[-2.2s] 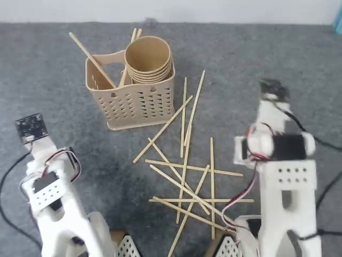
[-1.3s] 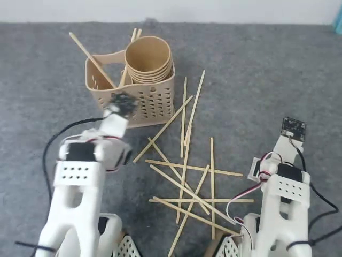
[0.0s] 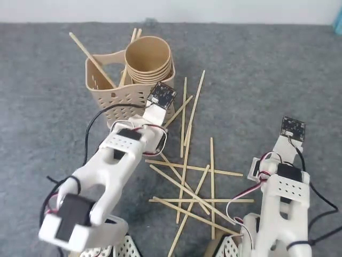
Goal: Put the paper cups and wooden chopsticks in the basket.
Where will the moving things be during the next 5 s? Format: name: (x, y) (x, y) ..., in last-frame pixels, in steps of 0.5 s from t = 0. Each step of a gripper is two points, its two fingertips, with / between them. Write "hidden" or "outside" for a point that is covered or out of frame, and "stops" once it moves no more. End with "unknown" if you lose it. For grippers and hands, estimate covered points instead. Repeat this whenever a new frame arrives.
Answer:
wooden chopstick: (184, 117) (184, 117) (184, 117) (184, 117) (184, 117) (184, 117) (184, 117) (191, 119) (212, 130) (198, 110) (123, 79)
wooden chopstick: (163, 129) (163, 131) (164, 135) (171, 141) (176, 146) (180, 150) (181, 152) (176, 158) (176, 173) stops
wooden chopstick: (100, 70) (102, 71) (105, 77) stops
wooden chopstick: (184, 174) (184, 174) (184, 174) (185, 174) (185, 174) (186, 174) (187, 174) (189, 175) (195, 178) stops
left gripper: (145, 133)/(159, 140) (151, 127)/(164, 134) (156, 135)/(163, 141) (161, 144)/(167, 148) (164, 144)/(173, 147) (167, 144)/(179, 146) (170, 139)/(183, 141) (178, 142)/(182, 143) (188, 153)/(192, 156) (175, 139)/(180, 141) (118, 105)/(125, 106)
right gripper: (266, 169)/(271, 170) (266, 169)/(271, 170) (266, 169)/(271, 170) (269, 169)/(274, 171) (272, 169)/(277, 171) (276, 168)/(280, 170) stops

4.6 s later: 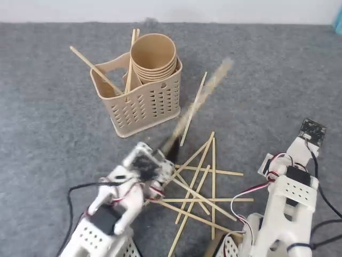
beige plastic basket: (137, 93) (137, 93) (137, 93) (137, 93) (137, 93) (137, 93) (137, 93) (137, 94) (123, 103) (125, 122) (136, 126)
stack of brown paper cups: (154, 65) (154, 65) (154, 65) (154, 65) (154, 65) (154, 65) (154, 65) (154, 66) (127, 83) (124, 140) (130, 160)
wooden chopstick: (196, 106) (105, 72) (71, 74) (72, 51) (88, 40) (119, 63) (128, 68) (127, 70) (108, 85) (93, 119) (97, 125)
wooden chopstick: (105, 79) (105, 79) (105, 79) (105, 79) (105, 79) (105, 79) (105, 80) (105, 81) (86, 105) (85, 132) hidden
wooden chopstick: (130, 69) (130, 69) (130, 69) (130, 69) (130, 68) (130, 68) (130, 68) (129, 70) (110, 84) (94, 119) hidden
wooden chopstick: (131, 69) (131, 69) (131, 69) (131, 69) (131, 68) (131, 67) (131, 67) (130, 69) (121, 80) (102, 116) hidden
left gripper: (172, 136)/(178, 138) (105, 97)/(112, 98) (81, 90)/(89, 87) (75, 60)/(83, 57) (82, 44)/(94, 43) (104, 60)/(127, 61) (97, 69)/(124, 68) (87, 79)/(113, 77) (72, 113)/(92, 108) (70, 139)/(87, 136) (82, 133)/(99, 132)

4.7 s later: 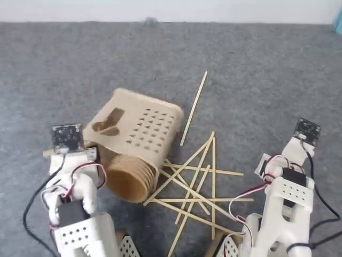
beige plastic basket: (133, 132) (139, 121) (146, 110) (150, 104) (152, 105) (154, 106) (159, 109) (166, 113) (168, 114) (161, 114) (144, 91)
stack of brown paper cups: (134, 172) (128, 152) (121, 132) (117, 120) (118, 121) (119, 122) (125, 124) (132, 126) (134, 128) (124, 117) (99, 95)
wooden chopstick: (91, 137) (102, 118) (112, 98) (119, 87) (121, 87) (123, 88) (129, 89) (137, 91) (139, 92) (135, 87) (107, 70)
wooden chopstick: (194, 109) (196, 109) (199, 109) (201, 109) (201, 110) (202, 110) (203, 110) stops
wooden chopstick: (92, 138) hidden hidden hidden hidden hidden hidden (140, 92) (140, 93) (135, 88) (106, 72)
wooden chopstick: (94, 138) hidden hidden hidden hidden hidden hidden (140, 90) (140, 91) (135, 86) (107, 71)
wooden chopstick: (178, 176) (179, 176) (179, 176) (179, 176) (179, 176) (179, 176) (181, 179) (183, 182) stops
wooden chopstick: (199, 218) (199, 219) (199, 220) (199, 220) (199, 220) (199, 221) (199, 223) (199, 226) stops
left gripper: (77, 147)/(93, 146) (86, 124)/(103, 123) (94, 101)/(113, 100) (99, 87)/(120, 85) (101, 87)/(122, 81) (102, 87)/(124, 77) (114, 92)/(137, 83) (129, 99)/(152, 91) (133, 98)/(146, 94) (128, 97)/(135, 97) (120, 84)/(124, 86)

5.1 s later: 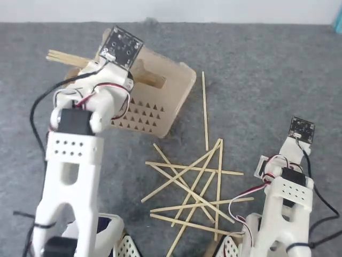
beige plastic basket: (140, 86) (128, 84) (116, 82) (103, 93) (90, 107) (81, 118) (88, 119) (93, 119) stops
stack of brown paper cups: (94, 90) (75, 86) (57, 81) (48, 91) (43, 105) (41, 116) (55, 113) (64, 111) stops
wooden chopstick: (100, 66) (88, 59) (76, 52) (69, 65) (64, 83) (66, 98) (95, 105) (113, 109) stops
wooden chopstick: (99, 69) (86, 61) (74, 54) (67, 67) (62, 84) (64, 100) (96, 106) (114, 109) stops
wooden chopstick: (100, 67) (88, 60) (75, 53) (69, 65) (64, 82) (67, 97) (99, 102) (119, 105) stops
left gripper: (118, 80)/(122, 83) (111, 75)/(117, 80) (105, 70)/(111, 77) (98, 82)/(104, 91) (91, 99)/(97, 108) (83, 110)/(91, 121) (71, 103)/(85, 113) (35, 108)/(57, 111) (8, 156)/(24, 149) (31, 172)/(40, 166) (29, 183)/(35, 178)
right gripper: (271, 168)/(276, 169) (271, 168)/(276, 169) (271, 168)/(276, 169) (271, 168)/(276, 169) (271, 168)/(276, 169) (271, 168)/(276, 169) (271, 168)/(276, 169) (271, 168)/(276, 169) (271, 168)/(276, 169) (271, 168)/(276, 170) (264, 169)/(269, 169)

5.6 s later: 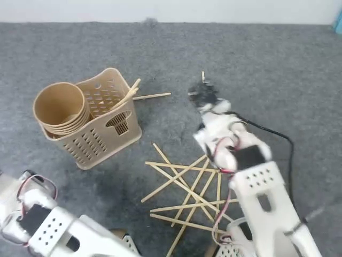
wooden chopstick: (131, 99) (131, 99) (131, 99) (131, 99) (131, 103) (132, 108) (132, 107) (132, 105) (152, 82) (161, 34) (129, 40)
left gripper: (27, 185)/(32, 180) (5, 179)/(11, 171) outside outside outside outside outside outside outside outside outside
right gripper: (208, 137)/(213, 134) (184, 127)/(190, 124) (168, 103)/(176, 101) (154, 80)/(164, 79) (161, 98)/(171, 97) (161, 110)/(169, 108) (156, 113)/(164, 108) (158, 115)/(161, 111) (166, 102)/(169, 100) (168, 71)/(173, 70) (141, 78)/(146, 76)

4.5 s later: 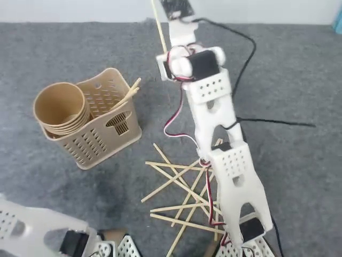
wooden chopstick: (161, 34) (129, 40) (96, 46) (86, 49) (90, 49) (99, 48) (92, 85) (88, 98) stops
right gripper: (168, 71)/(173, 70) (141, 78)/(146, 76) (114, 85)/(120, 83) (104, 88)/(110, 85) (105, 87)/(110, 83) (103, 72)/(109, 70) (101, 66)/(110, 61) (111, 77)/(121, 71) (118, 94)/(127, 89) (121, 114)/(127, 111) (124, 134)/(127, 132)

